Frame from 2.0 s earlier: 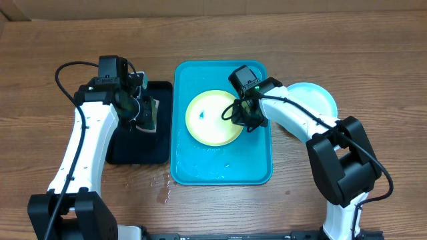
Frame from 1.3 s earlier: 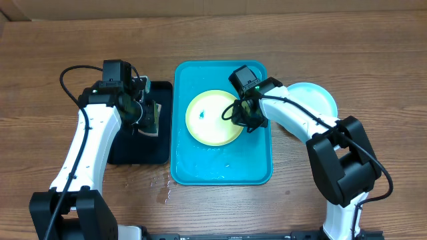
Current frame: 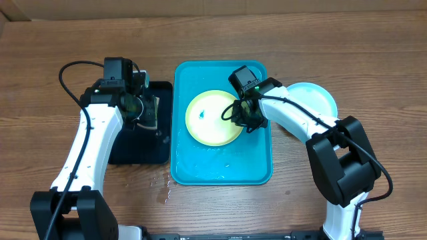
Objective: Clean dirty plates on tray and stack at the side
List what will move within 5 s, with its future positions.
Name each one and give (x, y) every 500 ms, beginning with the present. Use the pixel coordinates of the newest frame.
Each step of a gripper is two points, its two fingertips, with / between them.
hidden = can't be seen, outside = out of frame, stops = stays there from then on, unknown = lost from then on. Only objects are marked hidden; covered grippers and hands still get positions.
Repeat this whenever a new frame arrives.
green sponge: (148, 113) (194, 102) (195, 102) (195, 103) (195, 108) (194, 113) (199, 119) (202, 116) (193, 110) (194, 118) (207, 118)
robot's left gripper: (149, 112)/(149, 112) (193, 100)/(193, 100) (201, 97)/(201, 97) (195, 99)/(195, 99) (195, 105)/(196, 105) (196, 111)/(196, 111) (198, 118)/(198, 118) (207, 107)/(207, 107) (193, 108)/(193, 108) (194, 117)/(194, 117) (210, 118)/(210, 118)
robot's right gripper: (242, 122)/(248, 123) (242, 124)/(242, 124) (241, 125)/(241, 125) (234, 124)/(246, 126) (240, 125)/(240, 125) stops

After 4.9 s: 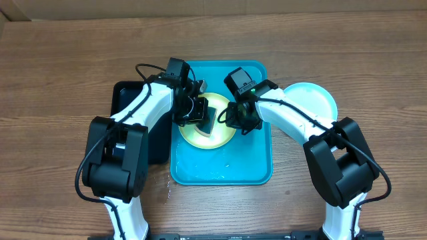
green sponge: (207, 121) (205, 107) (197, 115) (203, 117) (213, 113) (196, 114) (202, 118) (207, 120) (192, 116) (199, 118) (208, 119)
robot's left gripper: (208, 120)/(208, 120) (203, 106)/(204, 106) (198, 114)/(198, 114) (208, 123)/(208, 123) (212, 111)/(212, 111) (195, 114)/(195, 114) (206, 120)/(206, 120) (210, 113)/(210, 113) (193, 115)/(193, 115) (199, 118)/(199, 118) (211, 110)/(211, 110)

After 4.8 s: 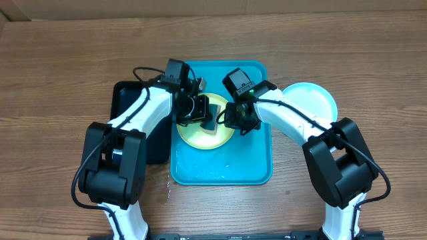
green sponge: (210, 119) (205, 120) (199, 122) (193, 115) (173, 117) (148, 132) (149, 136) (151, 137) (153, 137) stops
robot's left gripper: (211, 116)/(211, 116) (198, 113)/(198, 113) (199, 122)/(199, 122) (210, 125)/(210, 125) (165, 119)/(165, 119) (144, 126)/(144, 126) (147, 135)/(147, 135) (158, 135)/(158, 135) (149, 137)/(161, 136) (137, 115)/(166, 109) (97, 116)/(130, 99)
robot's right gripper: (236, 125)/(236, 125) (236, 125)/(236, 125) (236, 125)/(236, 125) (236, 125)/(237, 125) (237, 125)/(237, 125) (237, 125)/(237, 125) (237, 125)/(238, 125) (238, 124)/(238, 125) (238, 124)/(238, 124) (229, 123)/(248, 126) (228, 123)/(249, 125)

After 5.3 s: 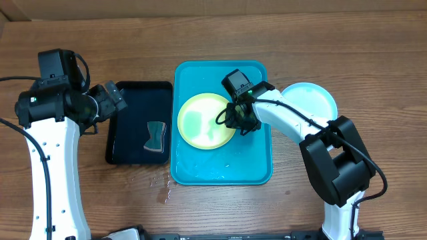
yellow plate: (207, 121) (207, 121) (207, 121) (207, 121) (207, 121) (198, 118) (181, 113) (163, 112) (150, 110) (146, 92) (136, 74)
robot's right gripper: (232, 124)/(244, 126) (237, 125)/(237, 125) (237, 125)/(237, 125) (237, 125)/(237, 125) (236, 124)/(236, 124) (241, 114)/(241, 114) (228, 103)/(228, 104) (196, 115)/(196, 115) (189, 110)/(189, 110) (187, 88)/(187, 88) (172, 73)/(172, 73)

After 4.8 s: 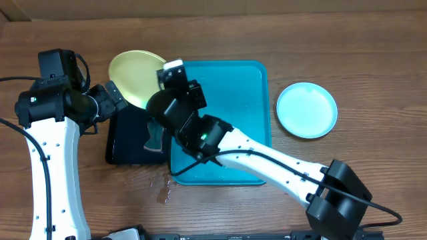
yellow plate: (139, 80) (130, 63) (126, 53) (126, 51) (127, 51) (129, 53) (131, 55) (159, 71) (193, 76) (233, 79) (273, 85)
robot's right gripper: (179, 77)/(179, 77) (168, 65)/(168, 65) (167, 61)/(167, 61) (166, 61)/(167, 61) (166, 61)/(167, 61) (167, 63)/(167, 63) (169, 66)/(169, 66) (194, 76)/(194, 76) (229, 85)/(229, 85) (271, 85)/(271, 85) (313, 100)/(313, 100)

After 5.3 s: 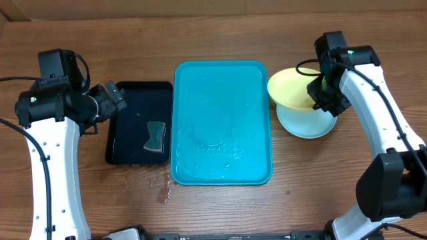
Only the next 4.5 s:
yellow plate: (298, 89) (301, 97) (304, 105) (306, 110) stops
robot's right gripper: (325, 107)/(325, 107) (335, 116)/(335, 116) (334, 122)/(335, 124) (314, 107)/(335, 124) (271, 104)/(299, 111) stops

